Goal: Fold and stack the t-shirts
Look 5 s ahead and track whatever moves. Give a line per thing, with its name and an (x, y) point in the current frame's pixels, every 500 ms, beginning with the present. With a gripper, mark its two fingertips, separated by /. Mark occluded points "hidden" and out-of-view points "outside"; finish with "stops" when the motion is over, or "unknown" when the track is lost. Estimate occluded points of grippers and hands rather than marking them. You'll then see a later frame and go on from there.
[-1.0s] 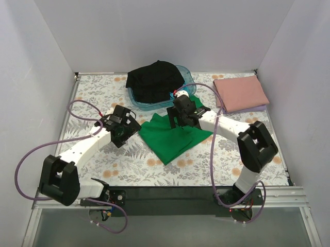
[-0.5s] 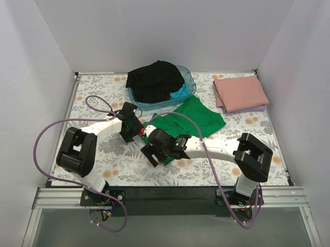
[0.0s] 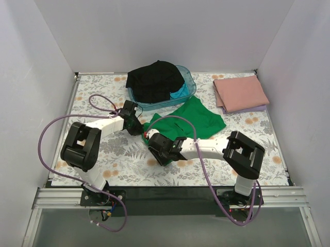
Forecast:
green t-shirt: (181, 128) (164, 148) (162, 152) (169, 147) (178, 147) (180, 145) (181, 145) (180, 144) (177, 143) (194, 127) (220, 101)
robot's left gripper: (142, 133)/(143, 132) (119, 151)/(120, 150) (122, 141)/(123, 140) (152, 120)/(153, 120) (171, 120)/(171, 119) (168, 124)/(182, 116) (125, 137)/(139, 124) (119, 151)/(133, 137) (119, 150)/(134, 137) (115, 146)/(130, 132) (113, 145)/(127, 131)
robot's right gripper: (159, 161)/(162, 158) (143, 184)/(143, 184) (144, 175)/(144, 175) (174, 151)/(174, 151) (196, 145)/(196, 145) (199, 143)/(215, 144) (190, 159)/(206, 161) (189, 154)/(203, 160) (193, 152)/(195, 152) (207, 120)/(208, 120) (233, 88)/(233, 88)

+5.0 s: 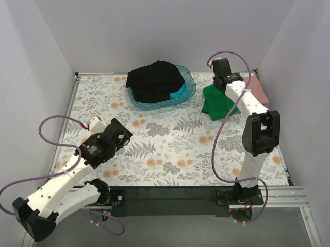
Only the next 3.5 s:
green t-shirt: (222, 99) (228, 91) (236, 88) (238, 89) (239, 92) stops
robot's right gripper: (233, 87)/(234, 86) (237, 75)/(237, 75) (252, 73)/(252, 72) (251, 74)/(251, 74) (249, 82)/(260, 80) (239, 84)/(256, 85) (215, 130)/(230, 133) unknown

